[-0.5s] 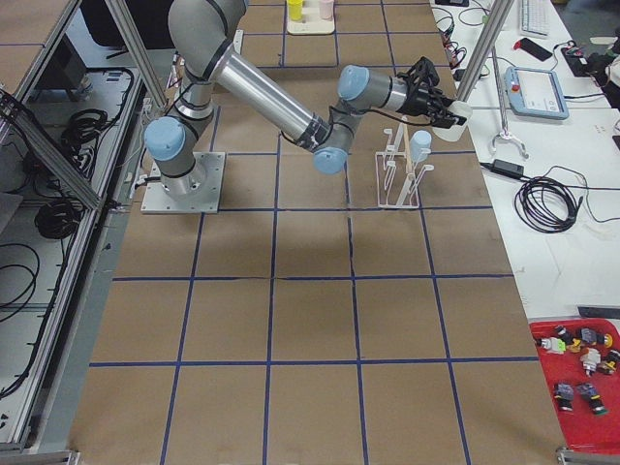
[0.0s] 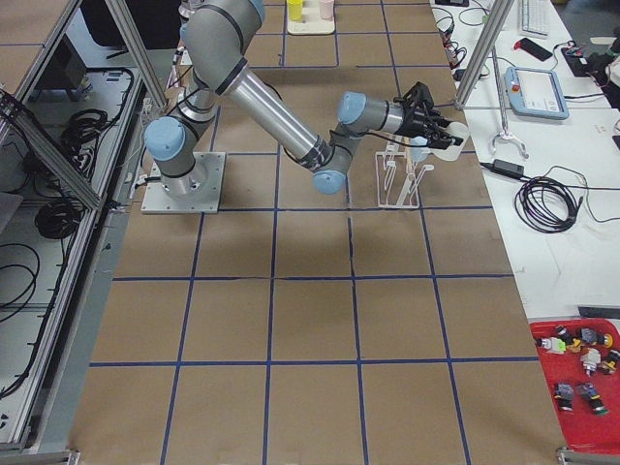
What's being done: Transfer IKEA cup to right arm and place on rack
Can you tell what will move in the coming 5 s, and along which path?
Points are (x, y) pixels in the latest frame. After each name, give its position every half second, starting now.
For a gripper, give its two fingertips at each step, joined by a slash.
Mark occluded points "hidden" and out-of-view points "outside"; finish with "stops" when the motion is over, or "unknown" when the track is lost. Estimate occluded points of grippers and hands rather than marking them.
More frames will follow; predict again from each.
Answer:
white cup: (450, 141) (441, 152) (432, 163) (423, 173) stops
robot's right gripper: (456, 128)/(462, 143) (449, 140)/(455, 156) (441, 145)/(445, 160) (435, 148)/(439, 164) (432, 145)/(438, 166) (434, 135)/(440, 157) (410, 121)/(414, 145) (369, 97)/(374, 119) (329, 80)/(330, 100) (313, 67)/(312, 87) (313, 65)/(312, 84)

